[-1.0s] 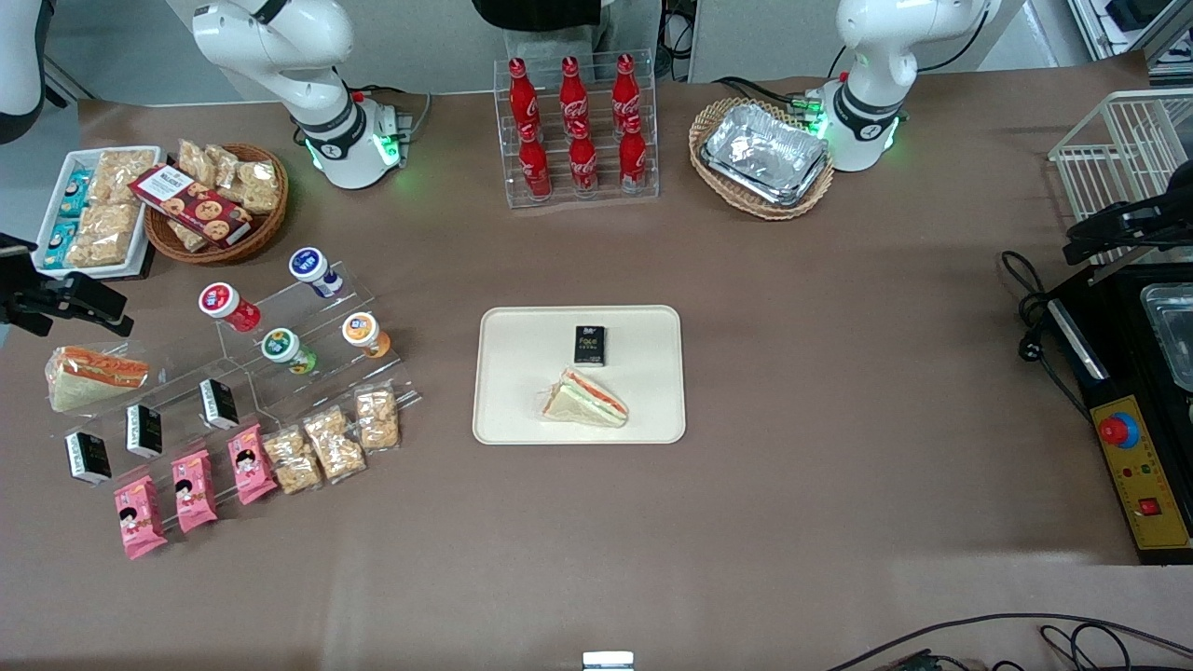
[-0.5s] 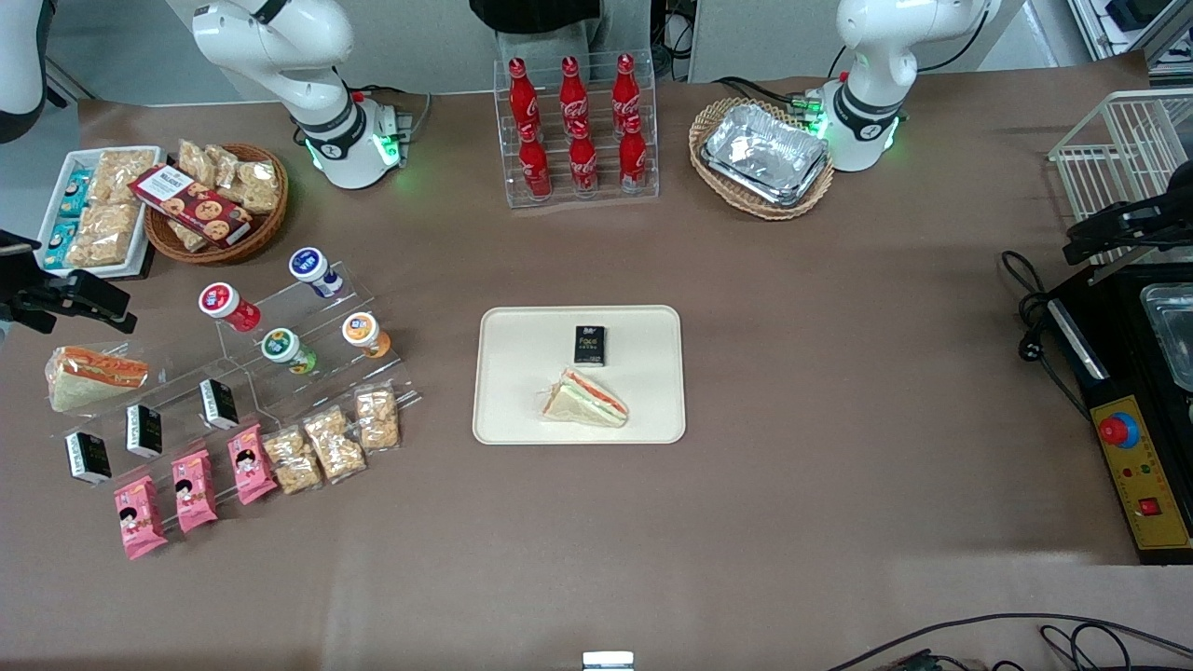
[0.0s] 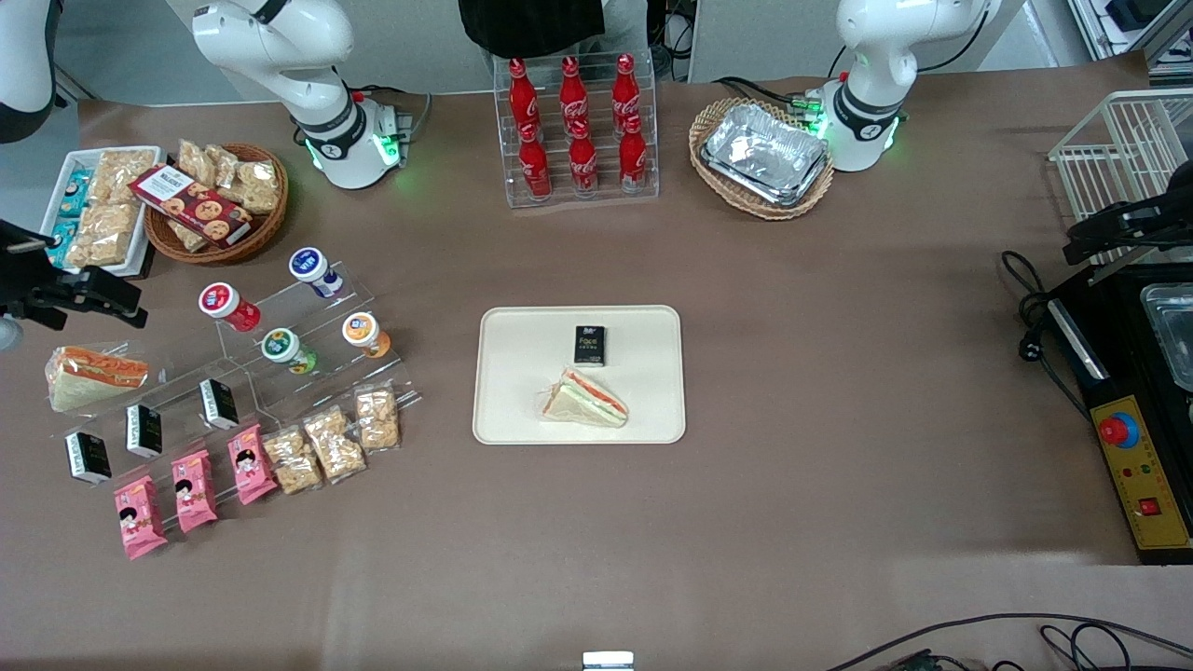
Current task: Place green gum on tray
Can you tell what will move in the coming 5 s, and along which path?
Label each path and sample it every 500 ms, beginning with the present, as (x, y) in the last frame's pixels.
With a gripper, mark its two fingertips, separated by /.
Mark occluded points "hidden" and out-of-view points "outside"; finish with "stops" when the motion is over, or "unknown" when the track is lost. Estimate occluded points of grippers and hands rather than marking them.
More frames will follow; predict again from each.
green gum bottle: (287, 349) (287, 349) (287, 349) (287, 349) (287, 349) (287, 349) (287, 349) (287, 349) (287, 349) (256, 342) (275, 316)
gripper: (71, 323)/(144, 320) (108, 294)/(178, 286) (157, 240)/(222, 230) (168, 255)/(231, 245) (221, 314)/(277, 302) (247, 347)/(299, 335) (252, 356)/(303, 344) (259, 358)/(306, 348) (270, 357)/(301, 350) (241, 358)/(275, 350) (166, 305)/(207, 295)

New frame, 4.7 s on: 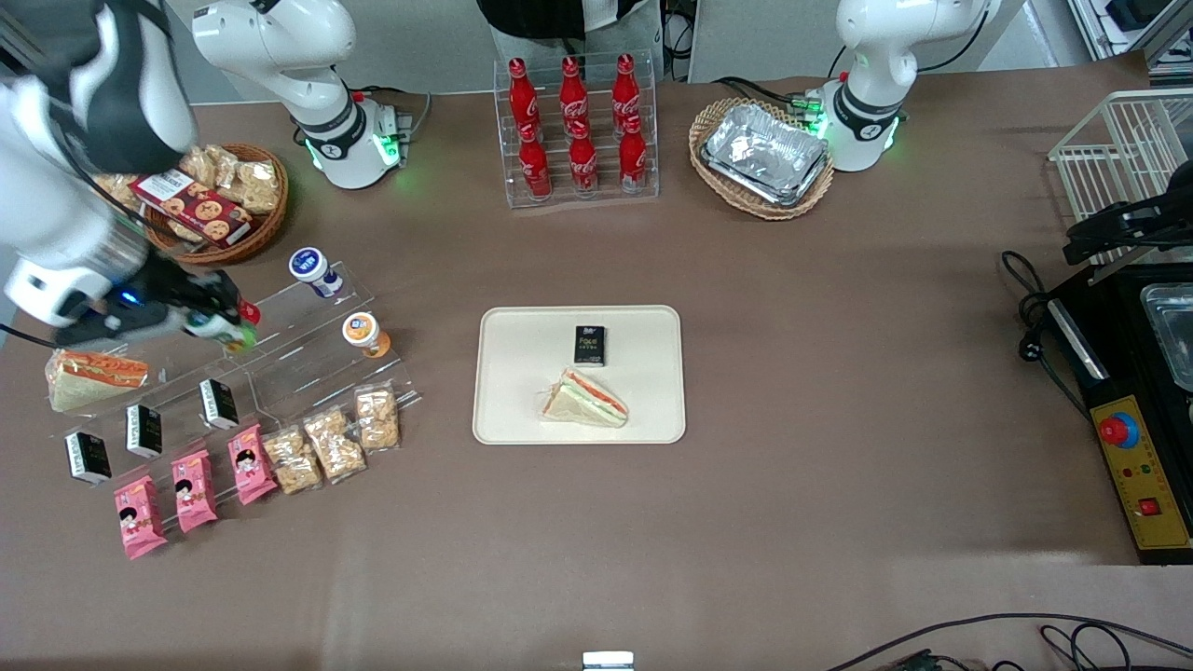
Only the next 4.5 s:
green gum bottle: (227, 330) (318, 303) (409, 276) (488, 309) (510, 337) (515, 346) stops
gripper: (196, 327)/(234, 318) (183, 295)/(225, 286) (371, 256)/(412, 254) (473, 305)/(508, 305) (497, 331)/(527, 333) (502, 345)/(531, 347) (492, 346)/(538, 350) (426, 354)/(479, 360) (233, 318)/(300, 318) (64, 331)/(138, 323)

